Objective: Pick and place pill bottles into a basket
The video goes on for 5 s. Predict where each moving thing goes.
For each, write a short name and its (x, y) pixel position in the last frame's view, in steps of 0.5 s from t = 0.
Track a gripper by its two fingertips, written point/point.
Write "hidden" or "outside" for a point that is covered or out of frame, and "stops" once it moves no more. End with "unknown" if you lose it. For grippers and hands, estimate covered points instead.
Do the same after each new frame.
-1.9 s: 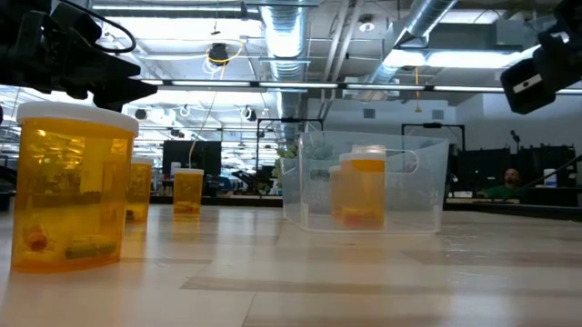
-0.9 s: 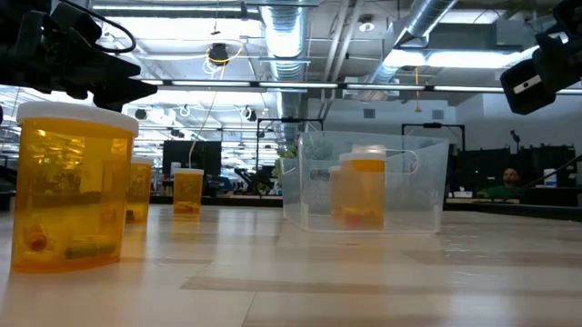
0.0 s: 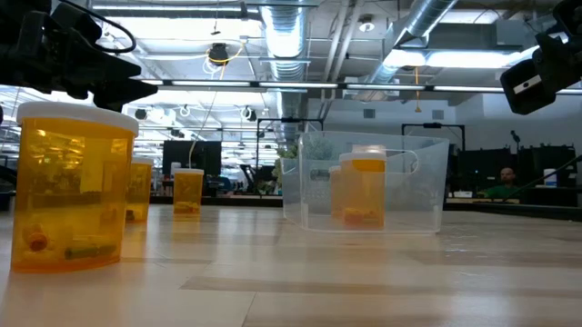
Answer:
small amber pill bottle: (187, 191) (187, 191) (187, 191) (187, 191) (187, 191) (189, 192) (195, 191) (212, 183) (252, 143) (291, 103) (313, 144)
robot's left gripper: (156, 89)/(141, 74) (151, 89)/(133, 56) (152, 97)/(137, 68) (141, 157)/(144, 153) (160, 179)/(165, 179) (181, 191)/(190, 190) (205, 190)/(214, 188) (222, 180)/(228, 179) (267, 135)/(273, 128) (306, 100)/(310, 87) (325, 136)/(330, 127)

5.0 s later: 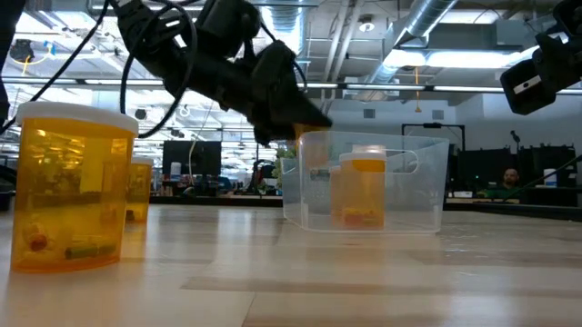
small amber pill bottle: (313, 144) (310, 179) (308, 191) stops
amber pill bottle: (133, 189) (133, 189) (133, 189) (133, 189) (133, 189) (133, 189) (133, 189) (133, 189) (133, 189) (134, 188) (161, 175)
robot's left gripper: (325, 136)/(330, 127) (315, 157)/(320, 155) (315, 155)/(320, 154) (299, 111)/(300, 105) (220, 116)/(210, 110) (159, 133)/(139, 125) (131, 140)/(104, 133) (131, 164)/(102, 157) (148, 182)/(122, 173) (150, 200)/(132, 196) (173, 182)/(163, 178)

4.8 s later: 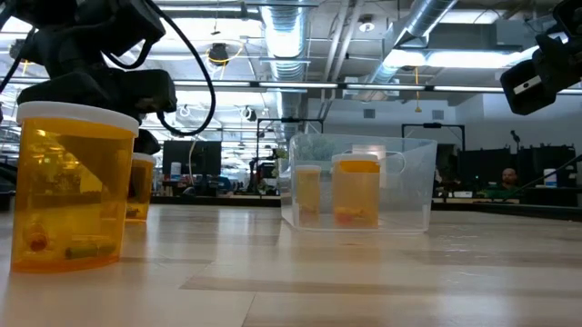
amber pill bottle: (135, 186) (201, 159) (267, 132) (305, 124) (300, 136) (298, 155) (296, 187) (296, 190) stops
clear plastic basket: (357, 183) (357, 183) (357, 183) (357, 183) (357, 183) (352, 183) (344, 183) stops
robot's left gripper: (148, 199)/(136, 196) (233, 132)/(233, 124) (291, 111)/(293, 99) (313, 144)/(319, 135) (311, 147)/(316, 138) (309, 153)/(313, 145) (304, 171)/(308, 168) (305, 170)/(309, 167) (315, 161)/(319, 157) (320, 99)/(320, 90) (247, 98)/(227, 87)

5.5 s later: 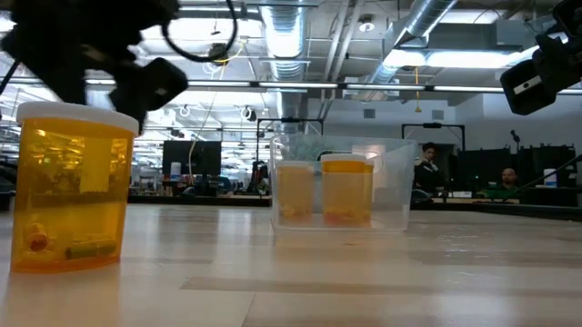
large amber pill bottle: (73, 186) (73, 186) (73, 186) (99, 186) (113, 187) (139, 189) (142, 182) (177, 166) (268, 119) (323, 86) (311, 111)
robot's left gripper: (141, 132)/(90, 115) (60, 118)/outside (80, 195)/outside (139, 164)/(51, 131) (153, 176)/(46, 130) (185, 161)/(107, 121) (192, 189)/(107, 145) (206, 176)/(171, 153) (320, 90)/(320, 58) (340, 86)/(352, 69) (318, 117)/(332, 106)

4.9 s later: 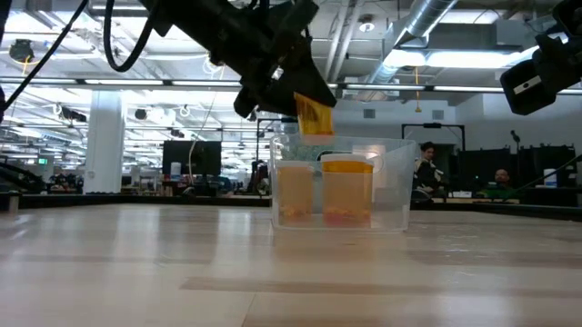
amber pill bottle: (296, 192) (296, 192) (296, 192) (295, 192) (294, 192) (290, 192) (282, 192) (273, 192) stops
large amber pill bottle: (312, 110) (307, 116) (299, 121) (300, 147) (301, 173) (297, 182) (293, 186) stops
clear plastic basket: (342, 183) (342, 183) (342, 183) (341, 183) (340, 183) (335, 183) (325, 181) (314, 181) (304, 183) stops
large amber pill bottle: (345, 190) (345, 190) (345, 190) (360, 190) (374, 190) (374, 189) (366, 188) (358, 188) (352, 190) stops
robot's left gripper: (320, 114)/(334, 104) (312, 119)/(328, 106) (306, 126)/(321, 113) (310, 174)/(327, 163) (309, 173)/(326, 164) (306, 174)/(320, 169) (305, 174)/(318, 171) (304, 177)/(321, 172) (334, 135)/(353, 129) (330, 75)/(348, 66) (283, 13)/outside

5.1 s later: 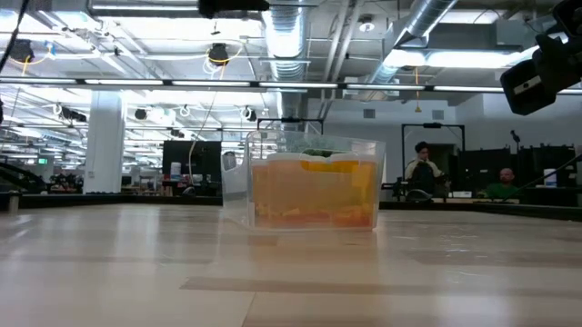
robot's left gripper: (272, 9)/outside (207, 4)/outside (159, 18)/outside (147, 19)/outside (145, 29)/outside (141, 57)/(105, 30) (142, 80)/(113, 55) stops

